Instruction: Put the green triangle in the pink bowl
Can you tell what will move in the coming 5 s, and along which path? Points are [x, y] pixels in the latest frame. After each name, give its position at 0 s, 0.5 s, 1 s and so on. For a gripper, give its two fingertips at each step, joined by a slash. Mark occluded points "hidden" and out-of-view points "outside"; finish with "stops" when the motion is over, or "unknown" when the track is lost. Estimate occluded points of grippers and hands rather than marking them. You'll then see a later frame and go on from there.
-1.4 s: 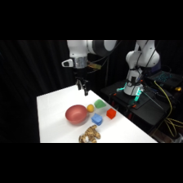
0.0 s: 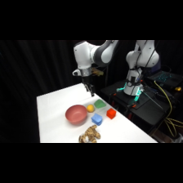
green triangular block: [100, 104] [100, 104] [100, 104] [100, 104] [100, 104] [100, 104] [100, 104] [100, 105] [98, 102] [96, 98] [92, 95]
gripper: [88, 91]/[93, 96] [92, 93]/[97, 98] [94, 94]/[98, 99] [95, 96]/[99, 100] [96, 98]/[100, 103] [98, 100]/[103, 105] [99, 101]/[103, 105] [99, 103]/[102, 106] [99, 103]/[101, 105] [97, 95]/[100, 98] [92, 93]/[95, 96]

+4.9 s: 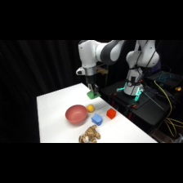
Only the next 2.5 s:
green triangular block: [93, 95] [85, 99] [79, 107] [76, 106] [74, 109] [76, 116]
gripper: [93, 93]/[96, 95] [85, 97]/[87, 100] [79, 104]/[81, 107] [74, 105]/[76, 108] [72, 101]/[76, 107] [72, 98]/[77, 104]

